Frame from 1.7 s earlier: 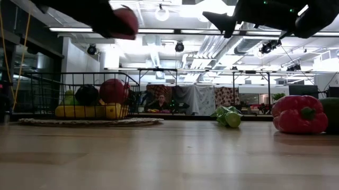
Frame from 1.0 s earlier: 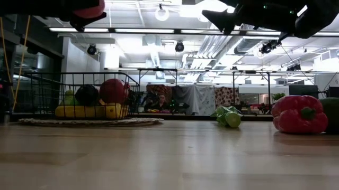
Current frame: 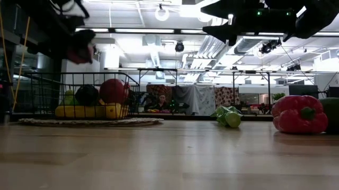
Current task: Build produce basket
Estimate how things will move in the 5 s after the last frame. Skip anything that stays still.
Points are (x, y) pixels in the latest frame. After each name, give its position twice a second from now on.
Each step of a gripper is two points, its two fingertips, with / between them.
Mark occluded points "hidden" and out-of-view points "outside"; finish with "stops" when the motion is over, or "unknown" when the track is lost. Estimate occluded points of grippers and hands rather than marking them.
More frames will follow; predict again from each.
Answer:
pink peach: (79, 50) (76, 68) (77, 69) (80, 65) (81, 65) (81, 67) (74, 77) (59, 94) (53, 101) stops
robot's left gripper: (80, 62)/(91, 62) (73, 83)/(84, 87) (77, 78)/(90, 81) (74, 76)/(88, 80) (76, 76)/(88, 80) (78, 73)/(90, 79) (76, 75)/(91, 81) (108, 59)/(119, 58) (133, 22)/(131, 11) (131, 28)/(131, 18) (129, 33)/(130, 25)
robot's right gripper: (200, 12)/(202, 30) (199, 13)/(202, 31) (199, 13)/(202, 31) (199, 13)/(202, 31) (199, 13)/(202, 31) (199, 13)/(202, 31) (199, 13)/(202, 31) (199, 13)/(202, 31) (196, 28)/(202, 46) (220, 86)/(242, 85) (217, 109)/(241, 107)

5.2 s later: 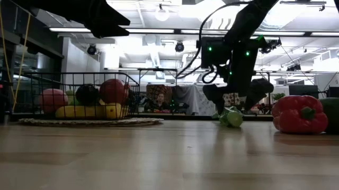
corn in green husk: (229, 117) (230, 117) (224, 101) (202, 57) (187, 30) (187, 25) (181, 25) (154, 28) (115, 35) (103, 42) (108, 46)
robot's left gripper: (129, 33)/(130, 24) (129, 34)/(130, 25) (127, 39)/(127, 31) (113, 19)/(111, 2) (116, 14)/outside (118, 17)/(115, 3) (118, 18)/(115, 3) outside outside outside outside
robot's right gripper: (221, 114)/(246, 110) (220, 123)/(244, 119) (222, 111)/(234, 108) (191, 69)/(196, 71) (181, 27)/(181, 33) (180, 21)/(181, 28) (180, 21)/(181, 28) (146, 33)/(149, 38) (110, 32)/(113, 37) (105, 48)/(107, 51) (109, 54)/(112, 55)

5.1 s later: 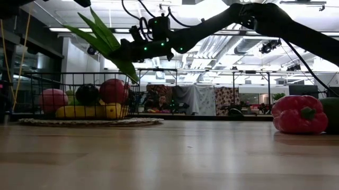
corn in green husk: (109, 47) (108, 48) (108, 49) (106, 49) (104, 49) (103, 48) (92, 64) (85, 75) stops
robot's right gripper: (109, 54)/(112, 55) (109, 56)/(113, 58) (107, 56)/(113, 59) (103, 53)/(108, 57) (102, 53)/(108, 58) (102, 53)/(108, 58) (101, 55)/(111, 61) (121, 42)/(127, 47) (138, 43)/(138, 51) (164, 55)/(166, 60) (204, 33)/(207, 44)

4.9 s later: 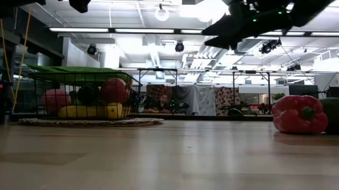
red bell pepper: (299, 115) (299, 115) (299, 115) (299, 115) (299, 115) (299, 115) (301, 115) (245, 101) (202, 76) (165, 49) (147, 23)
robot's left gripper: outside outside outside (111, 1)/outside (112, 8)/outside (108, 12)/outside (105, 8)/outside (107, 12)/outside (107, 11)/outside (107, 15)/outside (114, 9)/outside
robot's right gripper: (201, 35)/(203, 45) (206, 31)/(209, 44) (207, 40)/(213, 58) (262, 68)/(285, 77) (269, 93)/(303, 96) (274, 114)/(314, 112) (277, 121)/(313, 118) (245, 110)/(262, 114) (162, 38)/(173, 52) (151, 32)/(161, 45) (137, 14)/(146, 30)

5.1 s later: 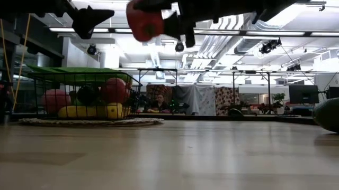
red bell pepper: (145, 20) (142, 11) (140, 5) (136, 7) (136, 7) (136, 7) (136, 8) (136, 9) (130, 13) (107, 14) (91, 9)
robot's left gripper: (114, 11)/outside (119, 10)/outside (127, 18)/outside (134, 14)/outside (133, 14)/outside (132, 10)/outside (131, 11)/outside (131, 12)/outside (131, 15)/outside (102, 12)/outside (86, 11)/outside
robot's right gripper: (136, 10)/(145, 26) outside/(138, 11) outside/(136, 5) outside/(132, 8) outside/(133, 8) outside/(133, 9) outside/(133, 11) outside/(134, 14) outside/(140, 13) outside/(168, 4) (189, 25)/(200, 45)

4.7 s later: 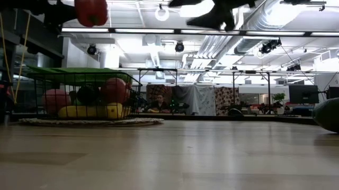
corn in green husk: (85, 75) (85, 75) (85, 75) (85, 75) (84, 76) (81, 78) (79, 80) stops
red bell pepper: (91, 8) (90, 9) (90, 10) (90, 25) (91, 51) (90, 50) (89, 53) (87, 68) (87, 71) stops
robot's left gripper: (89, 12)/outside (87, 12)/outside (87, 13)/outside (85, 31)/(87, 22) (82, 64)/(88, 59) (87, 54)/(94, 51) (83, 52)/(92, 51) (84, 61)/(96, 62) (91, 53)/(104, 52) (97, 37)/(108, 33) (104, 7)/outside
robot's right gripper: (168, 4)/(185, 21) (197, 40)/(207, 60) (194, 37)/(204, 59) (193, 39)/(203, 60) (193, 39)/(203, 60) (193, 40)/(203, 61) (193, 40)/(203, 61) (193, 40)/(203, 61) (193, 40)/(203, 61) (193, 40)/(203, 61) (194, 45)/(205, 68)

